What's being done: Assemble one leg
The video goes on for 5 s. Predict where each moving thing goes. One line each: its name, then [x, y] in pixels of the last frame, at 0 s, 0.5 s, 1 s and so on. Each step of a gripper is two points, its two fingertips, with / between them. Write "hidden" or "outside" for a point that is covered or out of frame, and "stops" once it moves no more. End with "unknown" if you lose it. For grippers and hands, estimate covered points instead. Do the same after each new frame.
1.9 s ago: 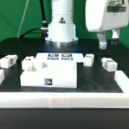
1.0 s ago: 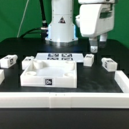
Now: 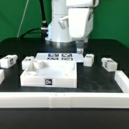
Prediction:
white square tabletop: [50, 74] [50, 74] [50, 74] [50, 74] [50, 74] [50, 75] [50, 75] [65, 78] [83, 81] [92, 82] [92, 82]
gripper: [79, 54]/[81, 49] [63, 57]/[63, 52] [61, 59]/[62, 53] [55, 64]/[57, 57] [56, 69]/[58, 62] [57, 67]/[57, 64] [57, 66]/[57, 65] [67, 68]/[67, 67] [87, 72]/[87, 72] [93, 73]/[93, 72] [93, 74]/[92, 71]

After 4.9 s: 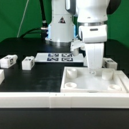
gripper: [93, 73]/[93, 72] [93, 77]/[92, 69] [93, 77]/[92, 69] [99, 58]/[100, 53] [95, 59]/[103, 54] [103, 58]/[119, 55] [104, 58]/[121, 56] [104, 58]/[121, 55] [103, 59]/[119, 56] [103, 65]/[119, 62] [105, 65]/[117, 63]

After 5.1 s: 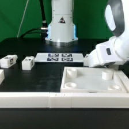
white table leg with tags: [111, 64] [111, 64] [110, 47] [111, 49] [99, 41] [99, 44] [114, 45] [119, 47] [121, 54] [122, 64] [120, 70]
gripper: [107, 65]/[115, 63] [107, 64]/[114, 63] [105, 47]/[113, 45] [107, 49]/[115, 48] [94, 43]/[102, 41] [93, 45]/[101, 44] [113, 45]/[122, 44] [111, 46]/[120, 45] [119, 55]/[128, 54] [117, 68]/[127, 66] [115, 70]/[125, 69]

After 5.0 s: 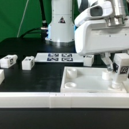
white table leg with tags: [120, 70] [117, 74] [118, 75] [117, 75] [117, 75] [117, 75] [117, 75] [119, 75] [120, 74] [118, 74] [118, 74]
gripper: [115, 70]/[125, 69] [111, 74]/[121, 73] [111, 76]/[123, 75] [106, 77]/[127, 74] [107, 69]/outside [109, 71]/outside [110, 71]/outside [113, 70]/[126, 66] [114, 70]/[124, 67] [113, 68]/[125, 68] [115, 67]/[126, 70]

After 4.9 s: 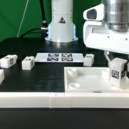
gripper: [115, 68]/[126, 70] [114, 67]/[128, 71] [109, 69]/outside [110, 71]/outside [114, 71]/[128, 66] [115, 70]/[125, 68] [113, 69]/[124, 70] [114, 68]/[122, 71] [115, 68]/[121, 72] [111, 66]/outside [111, 69]/outside

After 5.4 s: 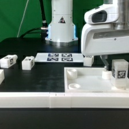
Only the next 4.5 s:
gripper: [110, 71]/outside [115, 70]/[127, 70] [114, 70]/[126, 71] [120, 69]/[127, 72] [121, 68]/[127, 73] [114, 68]/outside [109, 71]/outside [112, 72]/outside [114, 72]/[126, 72] [112, 71]/[123, 73]

